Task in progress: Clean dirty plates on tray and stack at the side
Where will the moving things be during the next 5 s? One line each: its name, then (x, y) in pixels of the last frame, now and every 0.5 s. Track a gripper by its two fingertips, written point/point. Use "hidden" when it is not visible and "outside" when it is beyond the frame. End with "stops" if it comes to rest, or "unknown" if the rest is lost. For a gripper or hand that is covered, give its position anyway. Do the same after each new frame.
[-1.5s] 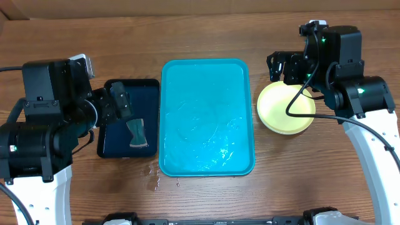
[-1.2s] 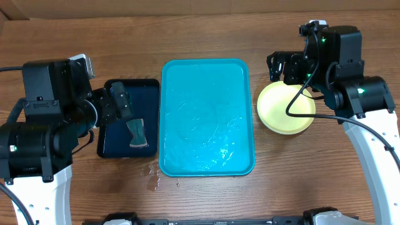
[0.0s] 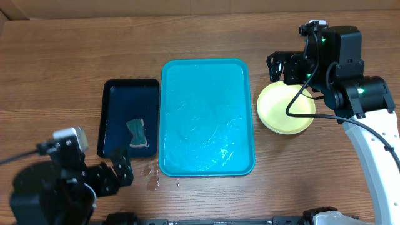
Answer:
robot's left gripper: (86, 153)/(126, 144) (91, 140)/(129, 138) (73, 134)/(123, 148) (97, 122)/(138, 133) (118, 124)/(150, 129) (122, 130)/(154, 135) (117, 130)/(151, 134) stops
robot's right gripper: (268, 61)/(301, 59) (268, 61)/(301, 59) (268, 60)/(301, 59) (268, 61)/(301, 59) (268, 60)/(301, 59) (268, 60)/(301, 59) (268, 60)/(301, 59) (268, 60)/(301, 59) (267, 61)/(301, 59) (280, 50)/(318, 46) (321, 77)/(369, 71)

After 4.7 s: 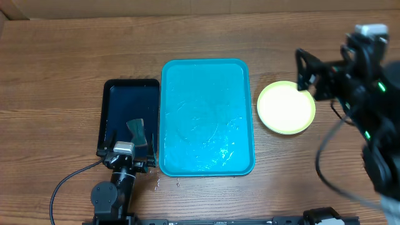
robot's right gripper: (299, 54)/(342, 49) (331, 102)/(381, 99) (316, 121)/(363, 111) (302, 125)/(342, 114) (297, 124)/(331, 116) (294, 125)/(323, 123) (290, 128)/(323, 124) stops

